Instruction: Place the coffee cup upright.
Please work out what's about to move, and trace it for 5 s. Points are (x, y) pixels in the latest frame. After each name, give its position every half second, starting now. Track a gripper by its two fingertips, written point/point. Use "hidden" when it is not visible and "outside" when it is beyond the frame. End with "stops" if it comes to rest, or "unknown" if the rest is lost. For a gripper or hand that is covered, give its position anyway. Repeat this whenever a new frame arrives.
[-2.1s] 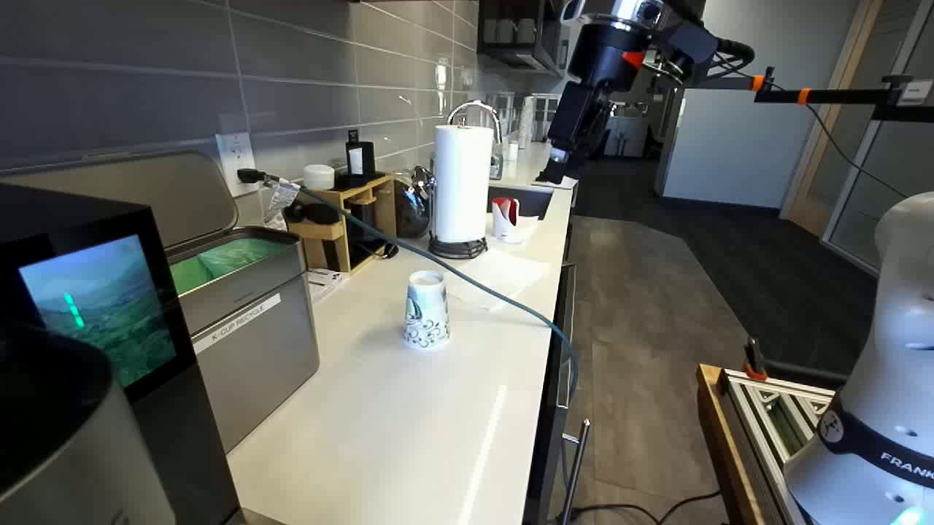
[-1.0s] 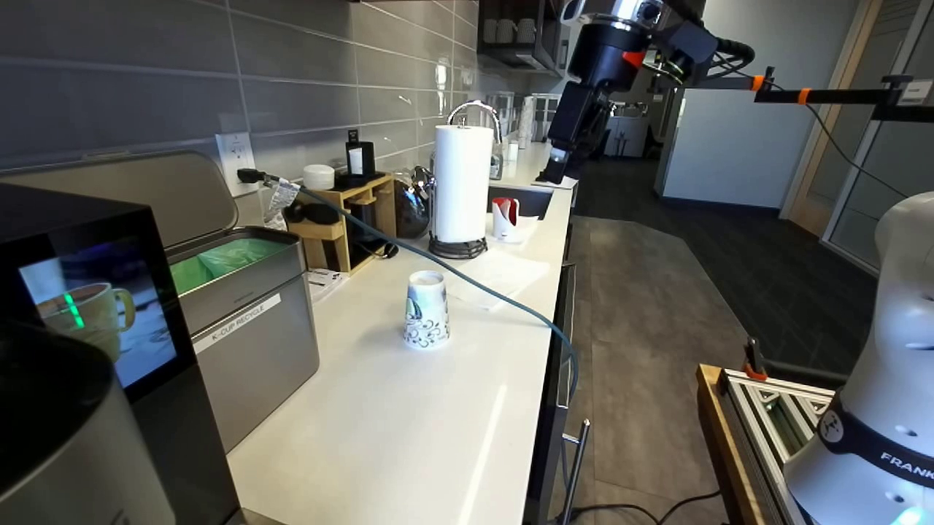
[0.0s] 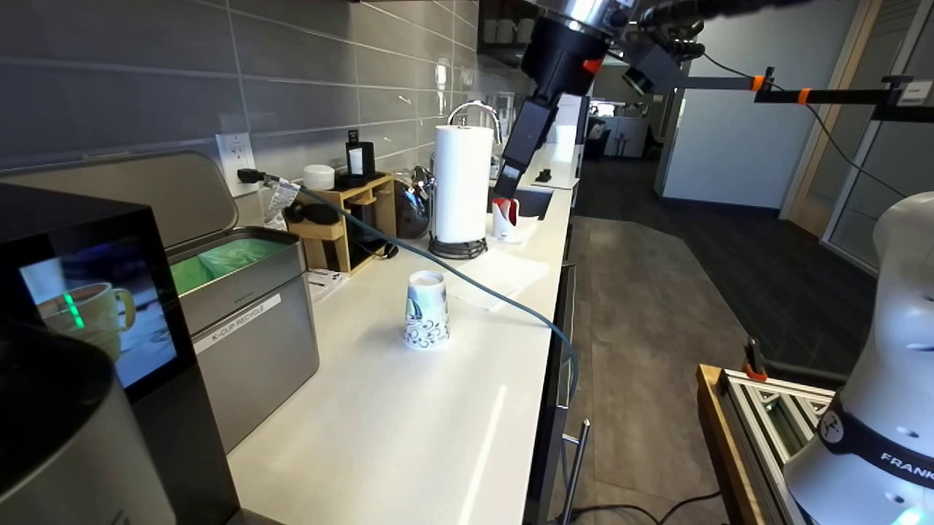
gripper: (516, 170)/(504, 194) (444, 176)/(443, 227) (383, 195)/(397, 256) (368, 198)/(388, 256) (408, 213)/(436, 260) (400, 259)/(444, 293) (389, 260)/(435, 288) (388, 260)/(433, 286) (403, 260)/(449, 277) (400, 265)/(448, 274) (419, 278)/(465, 291)

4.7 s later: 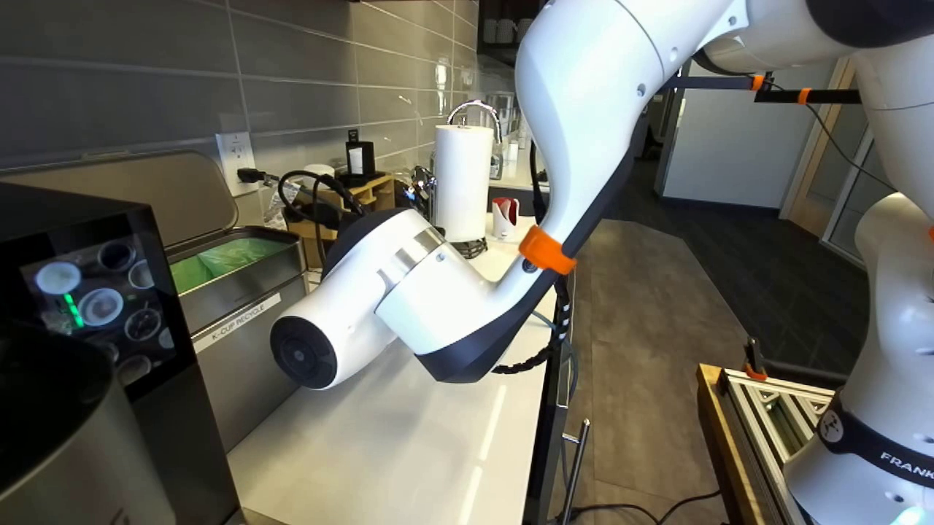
patterned paper coffee cup: hidden hidden hidden hidden hidden (442, 284) (452, 280) (474, 298) (469, 350) (422, 363) (355, 337)
gripper: (402, 266)/(450, 276) (423, 283)/(468, 299) (414, 280)/(456, 303) (421, 267)/(465, 287) (434, 273)/(465, 284) (428, 273)/(459, 280) (441, 235)/(471, 242) (467, 268)/(498, 273) (468, 323)/(503, 328) (437, 347)/(475, 353) (370, 325)/(397, 342)

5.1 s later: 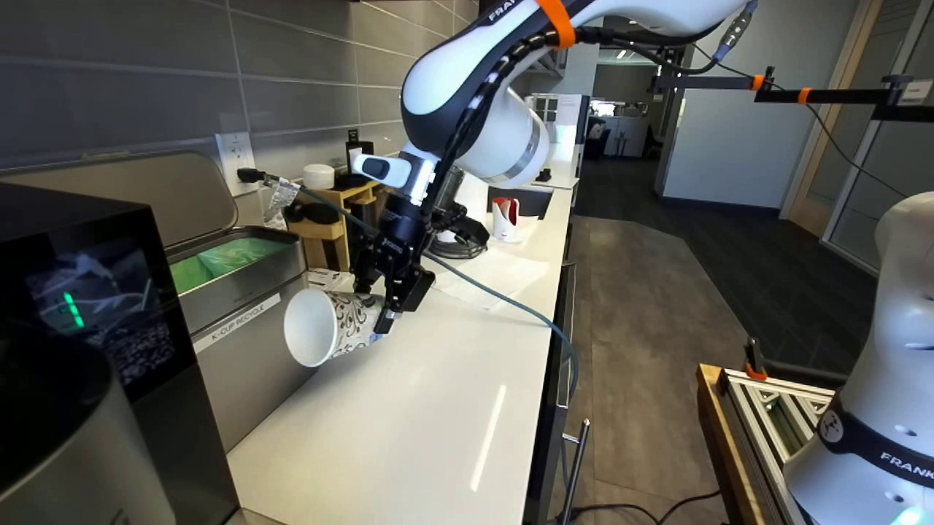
patterned paper coffee cup: (334, 325) (370, 335) (381, 345) (370, 342) (362, 330) stops
gripper: (359, 313)/(382, 333) (383, 311)/(407, 331) (399, 303)/(433, 331) (411, 293)/(450, 321) (402, 319)/(428, 356) (379, 285)/(380, 329) (413, 258)/(408, 295) (405, 271)/(402, 314) (418, 296)/(399, 340) (409, 308)/(365, 341) (383, 301)/(326, 314)

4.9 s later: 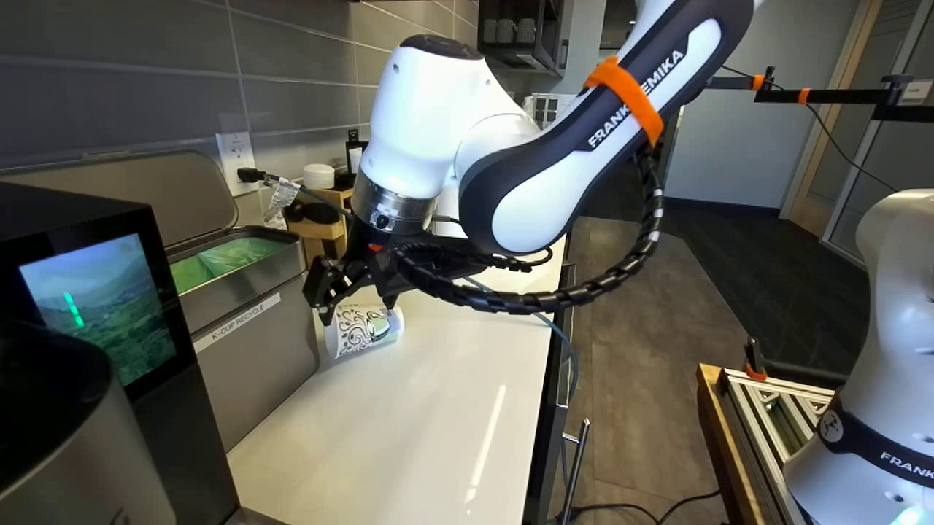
patterned paper coffee cup: (362, 330) (359, 324) (360, 324) (360, 325) (360, 324) (355, 320) (367, 309) (381, 299) (399, 301) (422, 322) (428, 324)
gripper: (385, 305)/(328, 320) (382, 280)/(328, 288) (394, 303)/(339, 317) (389, 307)/(334, 320) (387, 317)/(335, 332) (376, 313)/(344, 322) (383, 295)/(381, 295) (406, 284)/(404, 285) (426, 285)/(423, 285) (449, 301)/(445, 301) (463, 300)/(432, 309)

